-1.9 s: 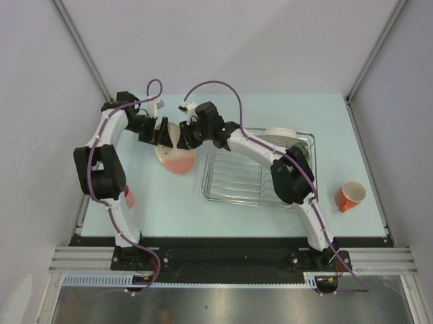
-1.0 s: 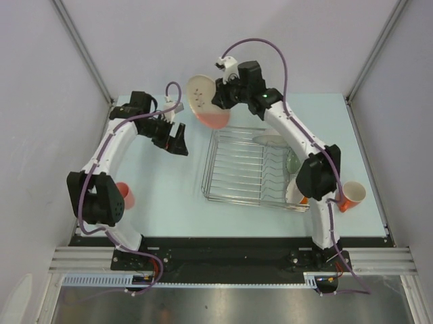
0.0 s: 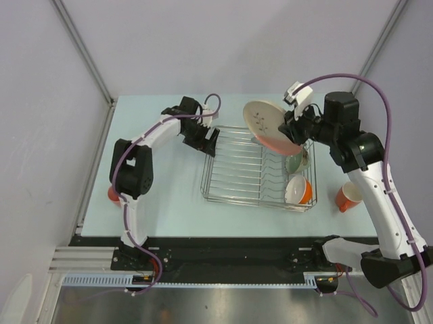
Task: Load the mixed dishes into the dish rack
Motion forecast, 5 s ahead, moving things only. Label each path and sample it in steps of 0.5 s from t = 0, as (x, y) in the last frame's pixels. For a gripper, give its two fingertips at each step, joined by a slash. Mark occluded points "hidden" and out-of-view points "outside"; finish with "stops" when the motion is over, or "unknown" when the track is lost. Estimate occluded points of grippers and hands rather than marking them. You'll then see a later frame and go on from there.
cream and pink plate: (273, 128) (262, 149) (256, 158) (251, 166) (250, 170) (248, 173) stops
wire dish rack: (258, 168) (244, 170) (236, 171) (231, 171) stops
white deep plate: (279, 138) (261, 139) (253, 139) (248, 140) stops
green bowl: (298, 159) (281, 159) hidden hidden hidden hidden hidden hidden (267, 157) stops
orange and white bowl: (298, 190) (284, 190) (277, 191) (272, 191) stops
robot's left gripper: (199, 149)/(214, 156) (178, 155)/(195, 162) (166, 157)/(183, 164) (164, 155)/(182, 161) (170, 143)/(187, 148) (170, 142)/(188, 147) (170, 142)/(187, 146) (165, 138)/(183, 144) (147, 141)/(167, 151) (127, 151)/(150, 160) (140, 152)/(160, 159)
robot's right gripper: (279, 127)/(282, 124) (269, 148)/(271, 144) (258, 157)/(258, 154) (253, 163)/(252, 159) (251, 169)/(251, 165) (250, 171)/(250, 167) (247, 184)/(248, 159) (243, 172)/(251, 145) (306, 131)/(331, 138) (336, 159)/(356, 179) (341, 173)/(359, 193)

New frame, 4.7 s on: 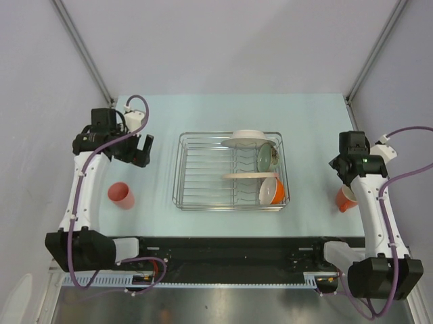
orange mug: (350, 196) (350, 196) (349, 196) (341, 193) (320, 156) (263, 130) (232, 129) (216, 135) (213, 133) (208, 127) (206, 129)
robot's left gripper: (126, 153)/(149, 161) (144, 150)/(164, 157) (146, 148)/(165, 155) (153, 139)/(173, 147) (160, 116)/(179, 123) (187, 107)/(195, 114) (199, 118)/(197, 118) (202, 119)/(204, 121) stops
robot's right gripper: (342, 169)/(360, 190) (338, 171)/(355, 191) (335, 177)/(348, 190) (339, 190)/(339, 190) (324, 139)/(324, 139) (266, 115)/(266, 115) (235, 127)/(235, 127) (221, 132)/(221, 132) (219, 127)/(219, 127) (214, 123)/(214, 123) (213, 122)/(212, 123)

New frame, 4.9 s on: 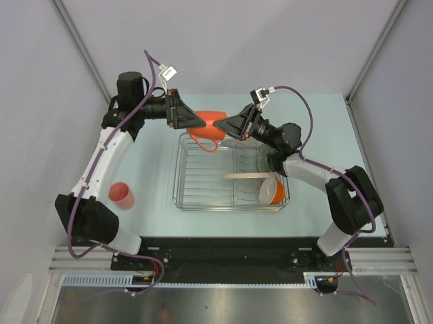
orange mug: (207, 127) (201, 134) (196, 152) (195, 157) stops
pink cup: (121, 195) (121, 195) hidden hidden (121, 195) hidden (121, 195) (122, 195) (123, 194) (129, 188) (163, 158)
robot's left gripper: (204, 121)/(206, 124) (196, 129)/(202, 132) (187, 143)/(201, 148) (189, 149)/(204, 156) (191, 149)/(205, 156) (188, 146)/(207, 155) (149, 139)/(171, 148) (117, 182)/(140, 191) (125, 188)/(144, 196) (135, 191)/(135, 191) (185, 124)/(186, 124)
robot's right gripper: (213, 123)/(213, 123) (226, 120)/(226, 122) (260, 116)/(267, 116) (262, 122)/(269, 124) (262, 125)/(269, 126) (261, 126)/(269, 128) (263, 129)/(272, 131) (258, 136)/(268, 137) (259, 136)/(268, 137) (259, 136)/(266, 136) (233, 140)/(238, 139)

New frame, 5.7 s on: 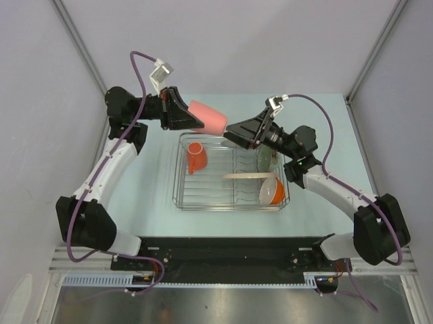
pink cup: (207, 118) (210, 121) (214, 125) (214, 127) (216, 132) (194, 159) (196, 175) (198, 179) stops
robot's left gripper: (205, 123)/(204, 124) (208, 127)/(208, 127) (213, 130)/(213, 131) (210, 129)/(210, 138) (176, 120)/(185, 128) (165, 133)/(179, 136) (165, 141)/(179, 143) (158, 141)/(174, 144) stops
robot's right gripper: (227, 127)/(224, 133) (225, 123)/(220, 131) (219, 125)/(214, 132) (218, 125)/(216, 132) (222, 133)/(232, 133) (191, 166)/(207, 157) (194, 182)/(208, 170) (193, 185)/(206, 174) (193, 186)/(205, 175) (193, 188)/(210, 172) (229, 153)/(254, 143)

